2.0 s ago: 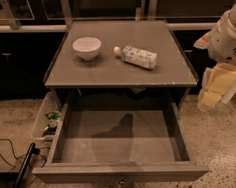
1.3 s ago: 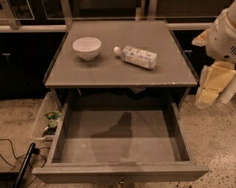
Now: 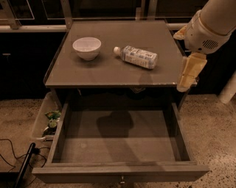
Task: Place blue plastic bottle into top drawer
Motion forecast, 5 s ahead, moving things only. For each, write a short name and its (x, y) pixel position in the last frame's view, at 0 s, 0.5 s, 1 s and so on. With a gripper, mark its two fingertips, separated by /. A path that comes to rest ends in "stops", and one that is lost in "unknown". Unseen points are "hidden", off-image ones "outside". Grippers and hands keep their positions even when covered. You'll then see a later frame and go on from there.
plastic bottle with blue label: (137, 57) (137, 57) (137, 57) (137, 57) (137, 57) (137, 57) (137, 57) (136, 57) (135, 58) (137, 58) (139, 62)
robot gripper: (181, 90)/(174, 37) (169, 82)/(167, 35) (159, 75)/(161, 35) (151, 72)/(155, 39) (144, 70)/(149, 40) (140, 69)/(146, 41) (138, 68)/(144, 44) (137, 65)/(139, 50) (138, 63)/(139, 51) (140, 63)/(140, 50) (145, 67)/(143, 53)

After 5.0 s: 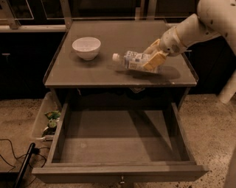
plastic bottle with blue label: (139, 62) (151, 66) (163, 74) (162, 94) (158, 109) (150, 118) (139, 128) (133, 131) (132, 132) (131, 132) (131, 134)
robot gripper: (145, 67)/(143, 53) (155, 72)/(155, 56) (163, 83)/(165, 64) (162, 103)/(164, 84) (159, 118)/(162, 100) (150, 127)/(153, 109) (140, 137)/(143, 120) (135, 139)/(139, 123) (133, 141)/(137, 124) (133, 142)/(137, 125) (132, 147)/(138, 126)

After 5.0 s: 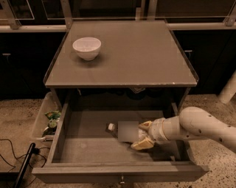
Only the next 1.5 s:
plastic bottle with blue label: (131, 134) (133, 133) (135, 132) (137, 130)
robot gripper: (132, 147)/(138, 126) (134, 153)/(143, 118) (137, 151)/(145, 108) (141, 145)/(147, 97)

